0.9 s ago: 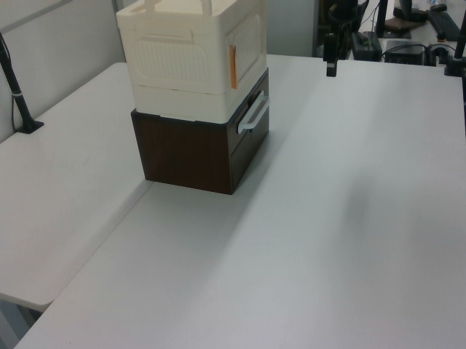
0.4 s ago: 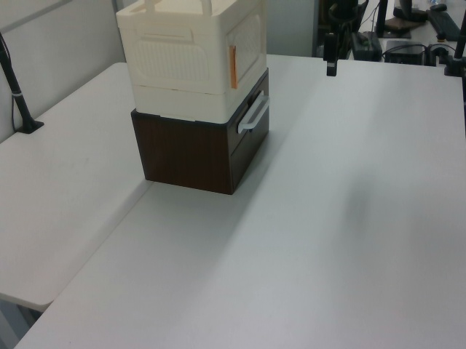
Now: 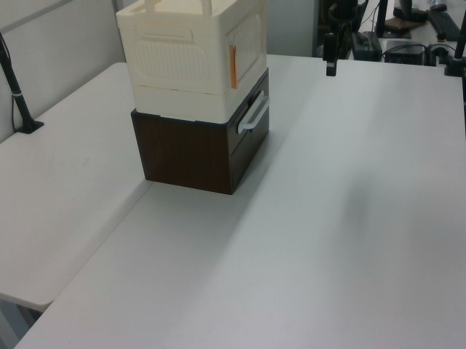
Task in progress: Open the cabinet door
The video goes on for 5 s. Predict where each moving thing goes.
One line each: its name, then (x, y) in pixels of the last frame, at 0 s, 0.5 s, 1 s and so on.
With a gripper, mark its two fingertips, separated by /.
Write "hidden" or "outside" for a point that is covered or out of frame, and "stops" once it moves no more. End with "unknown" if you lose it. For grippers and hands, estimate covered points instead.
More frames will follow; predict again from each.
cream cabinet door with orange handle: (245, 49) (245, 49) (245, 49) (245, 49) (245, 49) (245, 49) (243, 49) (252, 50) (271, 50) (289, 47) (301, 43)
gripper: (342, 60)/(332, 75) (315, 44)/(304, 58) (278, 43)/(268, 56) (256, 39)/(247, 53) (245, 48)/(236, 63) (239, 54)/(232, 67) (235, 60)/(232, 64) (238, 63)/(236, 65) (293, 59)/(288, 68) (334, 30)/(326, 49) outside/(322, 14)

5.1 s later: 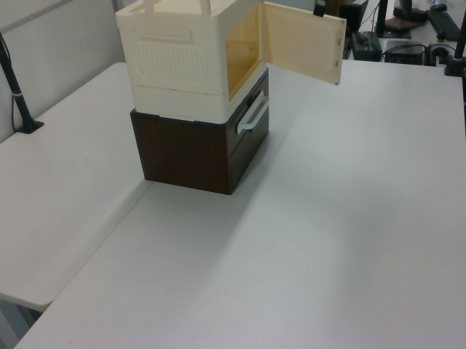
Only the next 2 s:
cream cabinet door with orange handle: (303, 42) (306, 40) (313, 30) stops
gripper: outside/(319, 16) (325, 18)/(314, 35) (332, 22)/(321, 39) (335, 51)/(326, 68) (338, 66)/(330, 79)

